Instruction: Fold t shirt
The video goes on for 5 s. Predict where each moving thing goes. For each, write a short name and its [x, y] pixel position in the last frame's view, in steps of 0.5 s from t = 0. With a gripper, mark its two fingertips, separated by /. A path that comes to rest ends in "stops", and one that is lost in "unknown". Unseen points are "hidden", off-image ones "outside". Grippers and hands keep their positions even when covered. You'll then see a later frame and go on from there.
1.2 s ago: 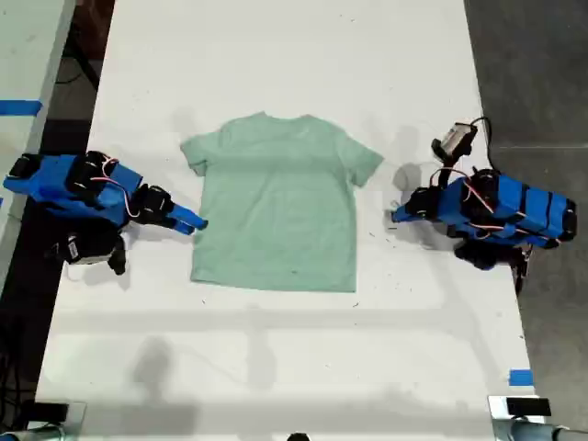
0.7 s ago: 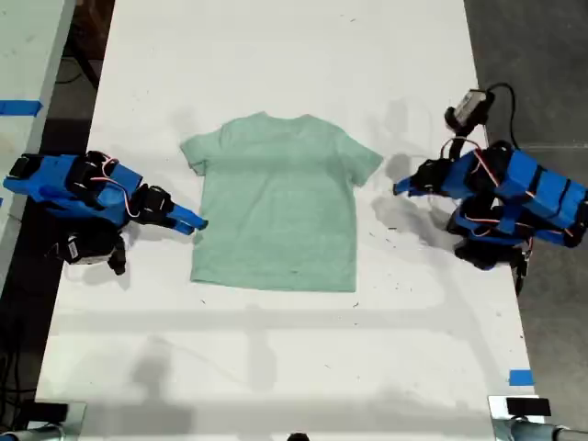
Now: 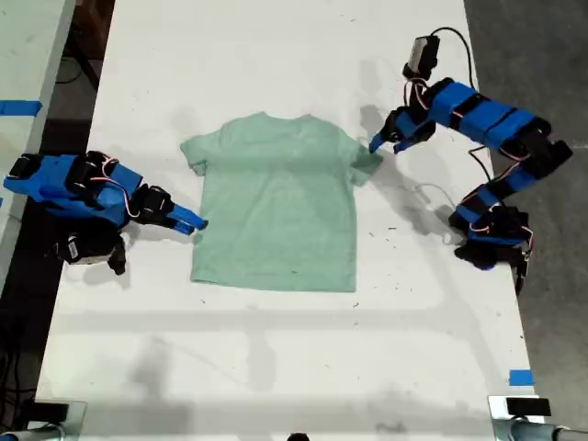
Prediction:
robot's right gripper: [391, 143]/[407, 146] [386, 170]/[401, 172] [383, 156]/[397, 159] [374, 155]/[376, 155] [309, 162]/[311, 162] [291, 193]/[293, 192] [329, 148]/[343, 148] [384, 188]/[386, 188] [393, 202]/[397, 205] stops

